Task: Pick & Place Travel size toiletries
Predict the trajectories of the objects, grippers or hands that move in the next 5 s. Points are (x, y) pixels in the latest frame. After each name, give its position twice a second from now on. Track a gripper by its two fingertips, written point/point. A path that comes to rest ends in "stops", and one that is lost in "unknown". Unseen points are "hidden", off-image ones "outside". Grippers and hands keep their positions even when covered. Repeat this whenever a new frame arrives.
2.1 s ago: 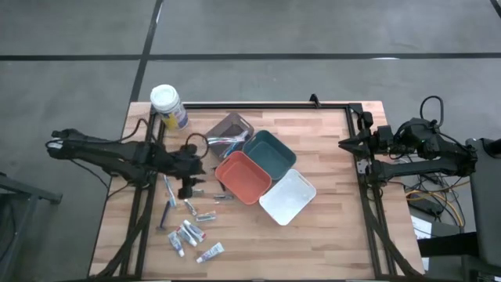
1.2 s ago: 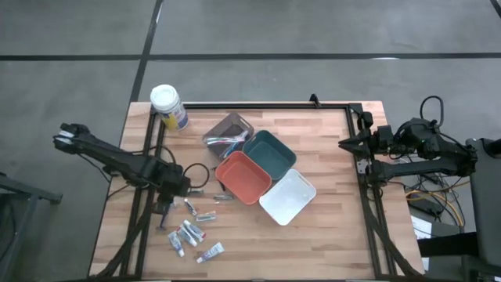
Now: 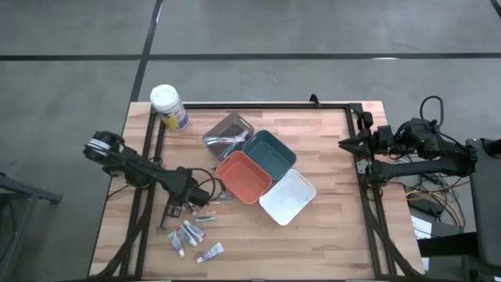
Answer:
wrapped blue toothbrush: (186, 201) (197, 205) (204, 208) (206, 207) (209, 205) (211, 204) (214, 198) (216, 182) (218, 156) (216, 139) (222, 134)
silver nail clipper: (206, 217) (210, 222) stops
silver nail clipper: (192, 207) (205, 208) (214, 208) (214, 207) (214, 205) (216, 203) (219, 200) stops
left gripper: (181, 200)/(185, 195) (192, 202)/(195, 198) (198, 203)/(202, 200) (200, 203)/(202, 200) (201, 202)/(203, 199) (203, 202)/(205, 199) (207, 199)/(208, 196) (209, 187)/(209, 184) (214, 164)/(211, 161) (213, 150)/(210, 147) (219, 143)/(215, 140)

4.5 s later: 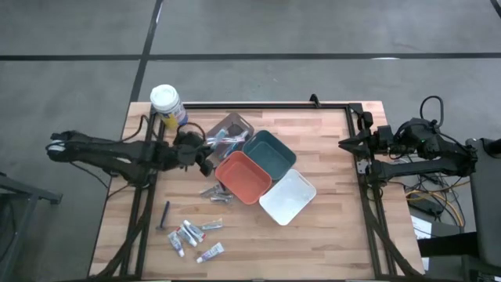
wrapped blue toothbrush: (216, 139) (222, 134) (227, 130) (228, 133) (230, 135) stops
left gripper: (213, 150)/(210, 147) (219, 143)/(215, 140) (223, 139)/(220, 135) (224, 142)/(220, 134) (225, 146)/(221, 134) (228, 173)/(223, 161) (226, 196)/(225, 185) (224, 212)/(225, 201) (218, 223)/(221, 211) (213, 226)/(216, 215) (209, 229)/(212, 218)

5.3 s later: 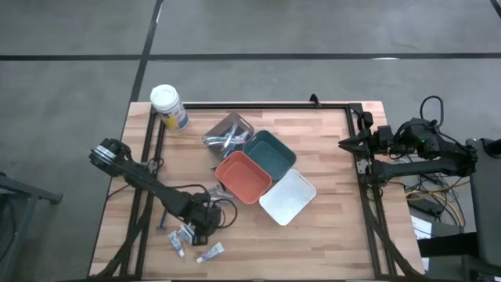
left gripper: (207, 230)/(210, 220) (207, 228)/(208, 223) (207, 228)/(208, 224) (210, 227)/(211, 223) (224, 222)/(225, 218) (238, 202)/(239, 198) (247, 185)/(247, 181) (240, 175)/(240, 171) (237, 173)/(236, 166) (237, 175)/(236, 165) (230, 191)/(230, 179)

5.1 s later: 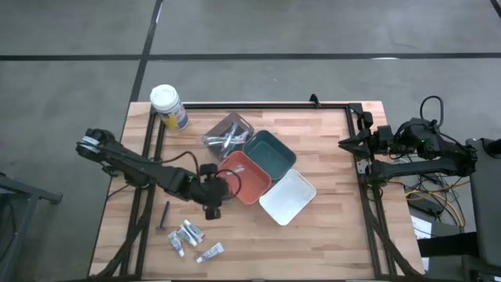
silver nail clipper: hidden hidden (210, 190) (210, 190) (210, 190) (211, 191) (214, 193) (215, 192) (220, 184) (225, 176) (231, 170)
left gripper: (228, 196)/(228, 184) (218, 198)/(218, 186) (213, 190)/(209, 180) (213, 189)/(209, 181) (214, 190)/(210, 183) (215, 193)/(212, 186) (217, 195)/(215, 190) (216, 194)/(215, 190) (220, 186)/(218, 183) (223, 178)/(222, 175) (231, 172)/(231, 169)

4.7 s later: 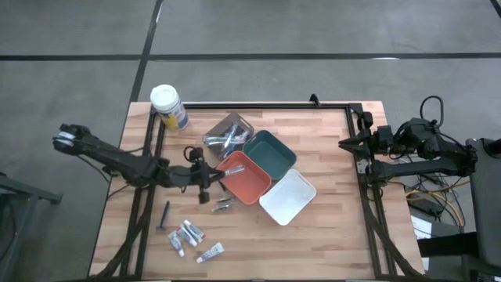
silver nail clipper: (227, 173) (234, 168) (241, 169) (244, 174) (242, 178) stops
left gripper: (225, 175)/(224, 172) (236, 169)/(235, 166) (245, 170)/(244, 167) (247, 175)/(246, 170) (246, 179)/(244, 170) (242, 192)/(240, 182) (235, 207)/(235, 197) (230, 211)/(230, 202) (226, 209)/(225, 200) (224, 207)/(223, 198) (223, 205)/(221, 197)

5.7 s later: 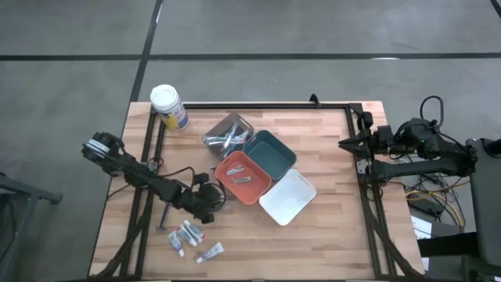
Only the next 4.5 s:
silver nail clipper: (225, 199) (225, 200) (226, 200) (227, 202) (231, 202) (237, 202) (239, 192) (241, 181) (239, 176) (238, 171)
left gripper: (222, 203)/(221, 197) (222, 202)/(221, 199) (222, 203)/(221, 199) (222, 204)/(222, 201) (225, 205)/(225, 201) (231, 204)/(231, 200) (233, 195)/(233, 192) (235, 186)/(233, 183) (234, 182)/(233, 179) (235, 179)/(230, 172)

